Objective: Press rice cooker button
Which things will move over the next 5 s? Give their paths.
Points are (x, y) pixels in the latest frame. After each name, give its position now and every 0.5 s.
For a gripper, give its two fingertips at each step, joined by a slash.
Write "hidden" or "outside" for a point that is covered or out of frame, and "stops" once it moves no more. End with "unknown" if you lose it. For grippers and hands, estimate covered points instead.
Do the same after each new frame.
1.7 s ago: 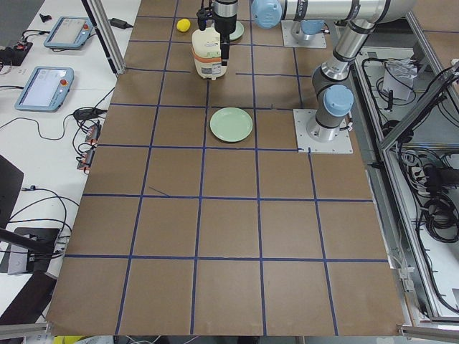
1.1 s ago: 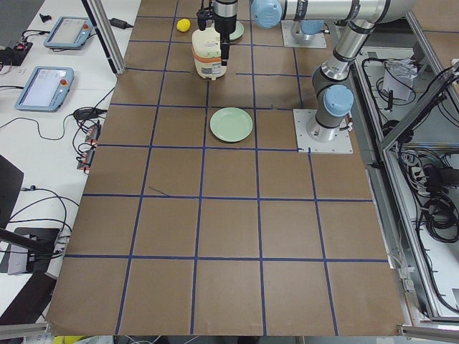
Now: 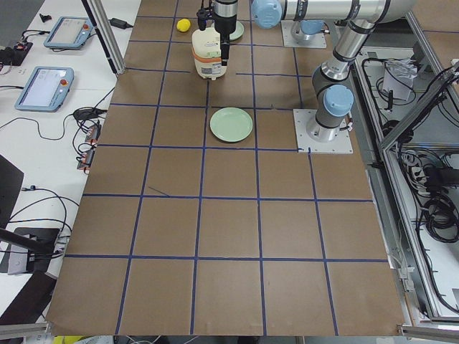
left gripper: (202, 10)/(210, 10) (202, 10)/(210, 10) (203, 10)/(210, 10) (204, 12)/(208, 12) (204, 15)/(208, 15) (204, 18)/(207, 18) (204, 22)/(207, 22) (204, 26)/(207, 26) (204, 29)/(206, 29) (204, 32)/(206, 32) (204, 33)/(206, 33)

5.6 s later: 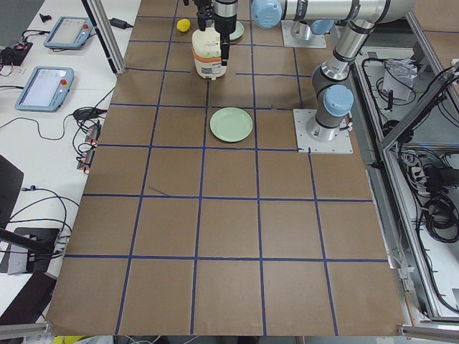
left gripper: (204, 34)/(207, 34) (204, 34)/(207, 34) (204, 32)/(207, 32) (204, 23)/(207, 23) (204, 17)/(207, 17) (204, 12)/(207, 12) stops

